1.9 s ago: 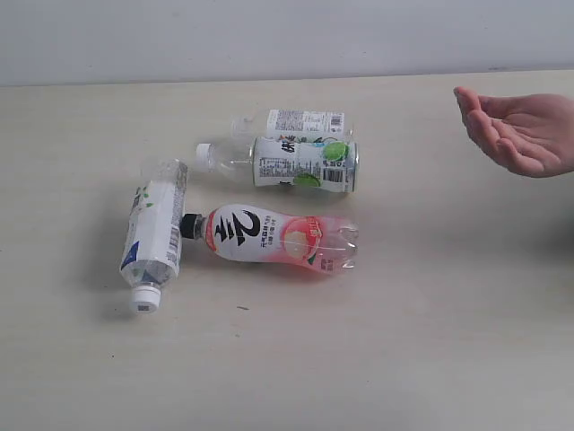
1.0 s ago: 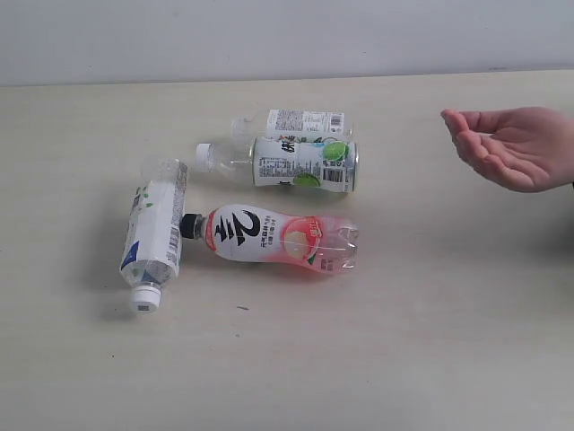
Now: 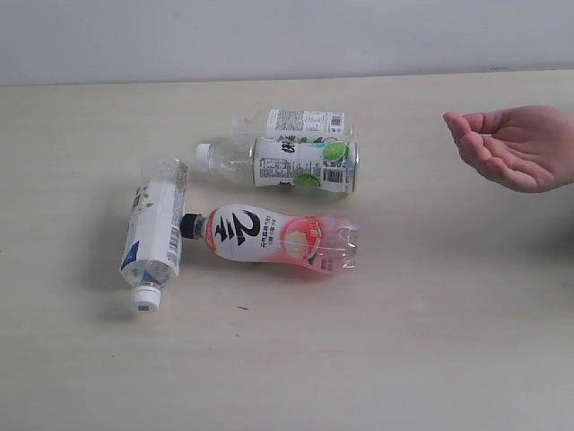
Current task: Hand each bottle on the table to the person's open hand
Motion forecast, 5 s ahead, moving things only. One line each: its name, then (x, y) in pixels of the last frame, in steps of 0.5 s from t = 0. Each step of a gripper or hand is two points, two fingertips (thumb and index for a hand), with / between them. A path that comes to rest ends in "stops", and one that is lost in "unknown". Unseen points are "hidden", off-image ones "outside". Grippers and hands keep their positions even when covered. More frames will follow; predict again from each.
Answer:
pink peach-label bottle with black cap: (272, 238) (272, 238) (272, 238) (272, 238) (272, 238) (272, 238) (288, 240) (370, 131) (500, 47) (525, 144) (513, 164)
person's hand: (462, 117)/(444, 115) (455, 128)/(429, 134) (457, 145)/(428, 163) (451, 144)/(421, 161) (448, 144)/(417, 161) (450, 145)/(419, 161) (448, 145)/(420, 161) (462, 142)/(438, 163) (445, 141)/(419, 159) (447, 148)/(423, 166) (451, 150)/(425, 168)
robot's right gripper: outside outside (352, 165)/(352, 165) (281, 271)/(287, 213) (254, 270)/(264, 206) (258, 283)/(269, 220) (270, 268)/(279, 230) (333, 154)/(360, 111) (442, 41)/(503, 20) (476, 146)/(535, 124) (478, 166)/(537, 146)

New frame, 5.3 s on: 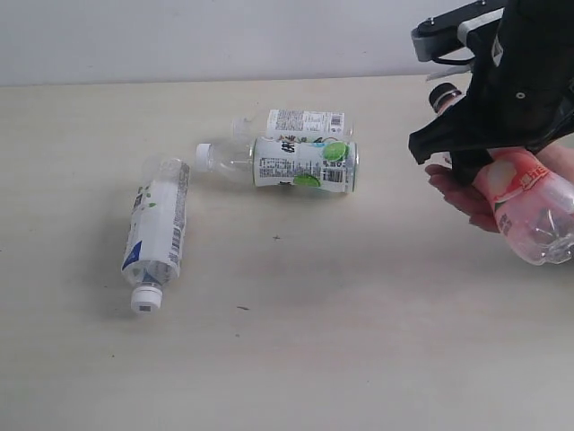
person's hand: (454, 151)/(426, 169) (448, 153)/(410, 173) (487, 146)/(437, 173) outside outside outside (447, 153)/(404, 161) (444, 145)/(397, 158) (441, 140)/(393, 154) stops
robot's right gripper: (457, 178)/(511, 158) (445, 179)/(529, 143) (448, 112)/(541, 76) outside outside outside outside outside outside stops

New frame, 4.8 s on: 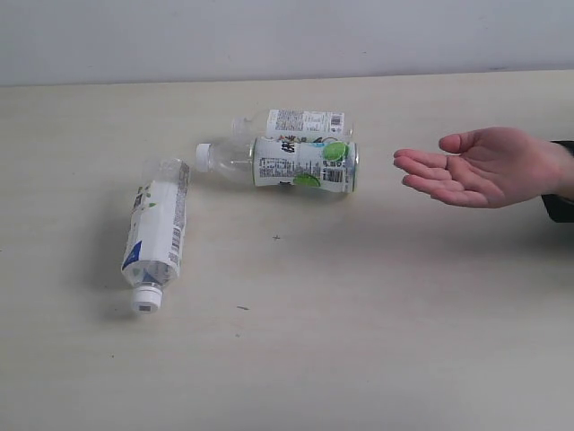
robot's left gripper: outside outside outside outside outside outside (31, 44)/(32, 44) (93, 122)/(144, 143) (94, 120)/(170, 146) (102, 164)/(178, 181) (116, 194)/(190, 206)

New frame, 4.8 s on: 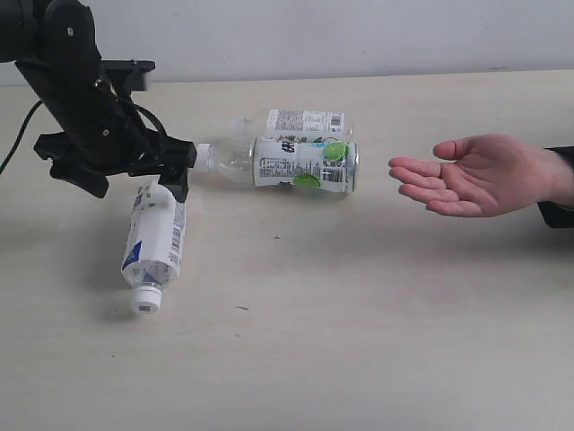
bottle with white and blue label: (158, 233) (148, 233) (143, 231) (134, 182) (246, 154) (471, 136) (474, 160) (477, 183) (475, 185) (469, 189) (489, 179)
person's hand: (433, 150)/(388, 163) (433, 151)/(388, 163) (432, 153)/(388, 165) (431, 154)/(387, 166) (429, 154)/(385, 166) (436, 154)/(393, 169) (438, 160)/(394, 177) (439, 165)/(394, 185) (437, 168)/(387, 192) (434, 162)/(385, 186) (465, 143)/(414, 164)
robot's left gripper: (114, 187)/(188, 200) (125, 211)/(191, 220) (139, 227)/(187, 236) (127, 180)/(179, 186) (234, 151)/(295, 152) (451, 143)/(537, 125) (480, 186)/(555, 166) (474, 202)/(545, 184) (462, 202)/(556, 183) (427, 181)/(523, 173) (387, 135)/(413, 139)

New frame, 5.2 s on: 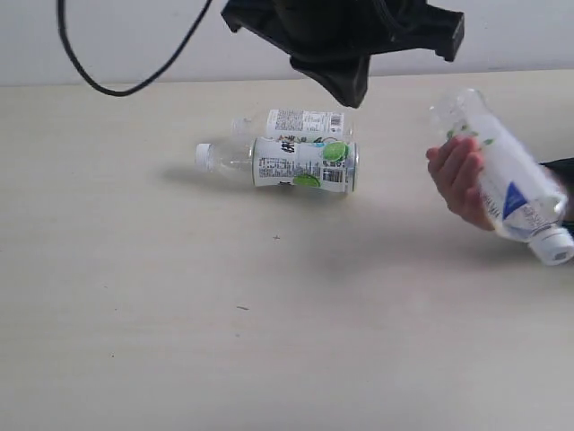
person's hand: (480, 135)/(429, 154) outside outside outside outside (561, 61)/(555, 93) (487, 100)/(464, 128) (412, 138)/(373, 163) (415, 145)/(373, 165) (418, 153)/(372, 168) (416, 155)/(371, 170)
robot's left gripper: (359, 95)/(360, 95) (91, 105)/(92, 106) (50, 170)/(50, 170) outside outside outside stops
robot's right gripper: outside outside outside outside outside outside outside outside outside outside (346, 107)/(347, 104)

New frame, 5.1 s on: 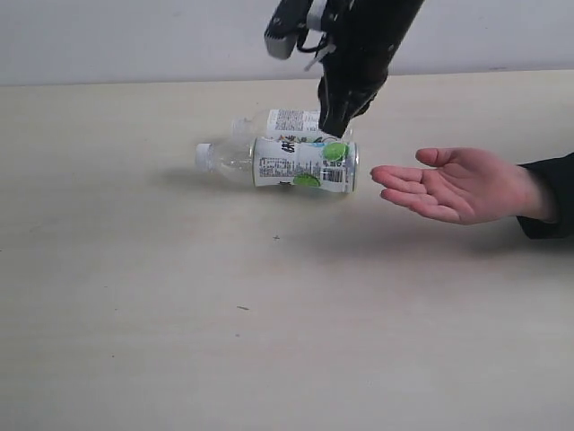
lime-label bottle with white cap: (281, 163) (281, 163) (281, 163) (279, 169) (275, 169) (278, 100) (348, 18) (475, 20) (488, 80) (472, 156) (465, 187)
robot's right gripper: (327, 130)/(331, 118) (302, 166)/(313, 117) (305, 192)/(311, 145) (298, 201)/(303, 155) (295, 209)/(300, 176) (250, 145)/(270, 116) (320, 4)/outside (430, 16)/outside (455, 158)/(512, 140) (435, 209)/(486, 192) (431, 219)/(481, 203)

